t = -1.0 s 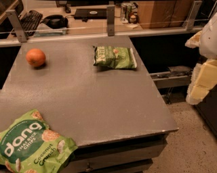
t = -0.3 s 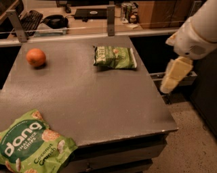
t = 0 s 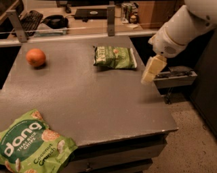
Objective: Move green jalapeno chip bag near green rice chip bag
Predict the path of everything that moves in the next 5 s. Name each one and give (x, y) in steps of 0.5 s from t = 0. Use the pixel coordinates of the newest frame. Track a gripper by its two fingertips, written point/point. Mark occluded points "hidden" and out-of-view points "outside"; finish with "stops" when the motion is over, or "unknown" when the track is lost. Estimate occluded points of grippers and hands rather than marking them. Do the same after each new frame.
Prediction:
green jalapeno chip bag: (115, 58) (115, 58) (114, 57) (114, 55) (112, 51) (108, 51) (96, 56) (84, 62) (72, 75) (65, 83) (57, 90)
robot gripper with yellow fingers: (144, 83)/(149, 42) (129, 73)/(137, 40) (120, 66)/(126, 45) (117, 59)/(119, 50) (116, 55)/(119, 47) (112, 54)/(114, 46) (101, 59)/(103, 52) (90, 65)/(92, 57) (78, 78)/(81, 70) (71, 85)/(74, 76) (64, 92)/(68, 83)

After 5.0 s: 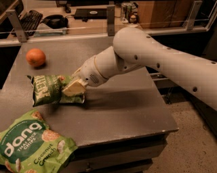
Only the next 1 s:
robot gripper with yellow fingers: (64, 92)/(68, 83) (64, 97)/(72, 77) (68, 103)/(83, 62)

